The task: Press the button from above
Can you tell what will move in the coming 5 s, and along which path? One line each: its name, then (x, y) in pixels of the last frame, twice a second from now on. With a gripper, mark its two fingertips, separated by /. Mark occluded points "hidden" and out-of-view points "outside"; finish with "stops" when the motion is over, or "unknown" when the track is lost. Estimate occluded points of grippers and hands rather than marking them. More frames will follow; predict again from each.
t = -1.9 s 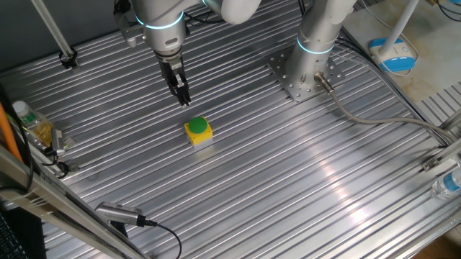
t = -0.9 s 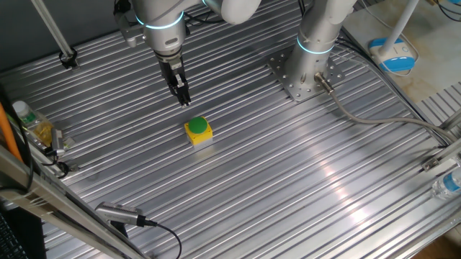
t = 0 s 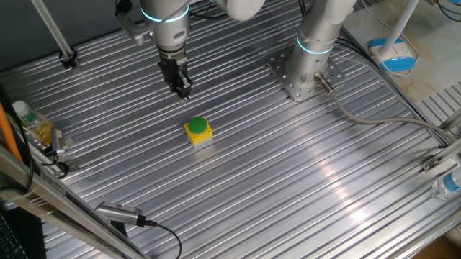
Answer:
gripper: (183, 103)/(174, 94) (179, 100)/(177, 98) (178, 99)/(178, 99) (177, 102)/(177, 102) (176, 109)/(176, 109) stops

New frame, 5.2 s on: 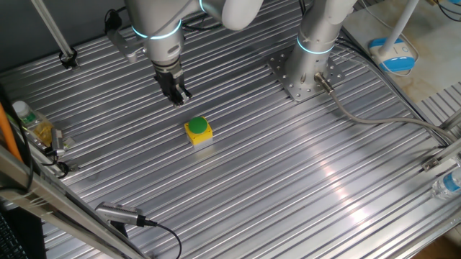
gripper: (177, 108)/(177, 108) (177, 108)/(177, 108) (177, 108)/(177, 108) (176, 109)/(176, 109) (177, 108)/(177, 108) (177, 109)/(177, 109) (185, 118)/(185, 118) (190, 122)/(190, 122) (194, 122)/(194, 122) (197, 120)/(197, 120) (198, 121)/(198, 121)

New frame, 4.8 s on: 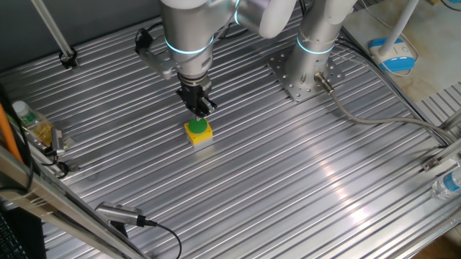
gripper: (198, 120)/(198, 120) (199, 120)/(199, 120) (199, 123)/(199, 123) (200, 123)/(200, 123) (200, 123)/(200, 123) (200, 123)/(200, 123) (199, 123)/(199, 123) (200, 123)/(200, 123) (200, 123)/(200, 123) (202, 126)/(202, 126) (205, 128)/(205, 128)

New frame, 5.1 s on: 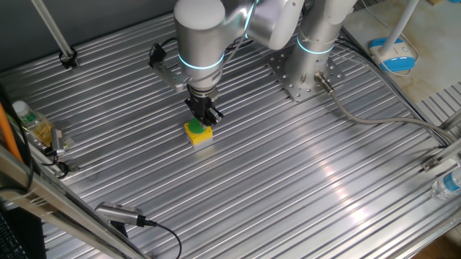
gripper: (204, 128)/(204, 128) (203, 126)/(203, 126) (203, 126)/(203, 126) (203, 128)/(203, 128) (203, 129)/(203, 129) (203, 129)/(203, 129) (203, 125)/(203, 125) (203, 118)/(203, 118) (204, 116)/(204, 116) (206, 113)/(206, 113) (209, 109)/(209, 109)

